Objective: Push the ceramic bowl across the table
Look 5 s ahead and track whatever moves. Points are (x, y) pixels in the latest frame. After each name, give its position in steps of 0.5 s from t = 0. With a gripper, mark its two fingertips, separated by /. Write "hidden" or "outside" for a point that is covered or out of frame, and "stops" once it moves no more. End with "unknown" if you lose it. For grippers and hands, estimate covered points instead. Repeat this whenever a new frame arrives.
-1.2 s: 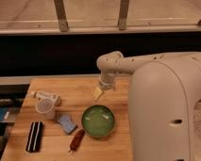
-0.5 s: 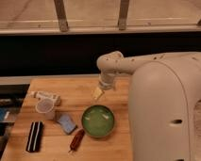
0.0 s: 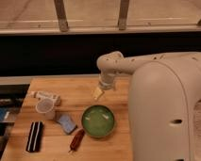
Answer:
green ceramic bowl: (98, 121) (98, 121) (98, 121) (98, 121) (98, 121) (98, 121) (98, 121) (98, 121) (98, 121) (93, 122) (88, 122)
blue sponge: (67, 124) (67, 124) (67, 124) (67, 124) (67, 124) (67, 124) (67, 124) (67, 124) (67, 124) (65, 124) (63, 123)
robot's right gripper: (95, 100)/(111, 90) (95, 100)/(111, 91) (96, 100)/(110, 91) (102, 95)/(107, 92) (113, 96)/(114, 96) (118, 103)/(119, 102) (121, 105)/(122, 104) (123, 107)/(124, 107) (127, 118)/(128, 117) (122, 122)/(123, 121) (113, 124)/(114, 123)

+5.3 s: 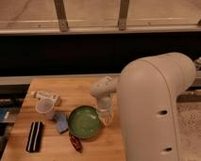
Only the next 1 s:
green ceramic bowl: (85, 122) (77, 122) (74, 122)
blue sponge: (62, 123) (55, 121) (53, 121)
robot's right gripper: (106, 124)/(107, 123) (98, 123)/(99, 122) (95, 119)/(96, 118)

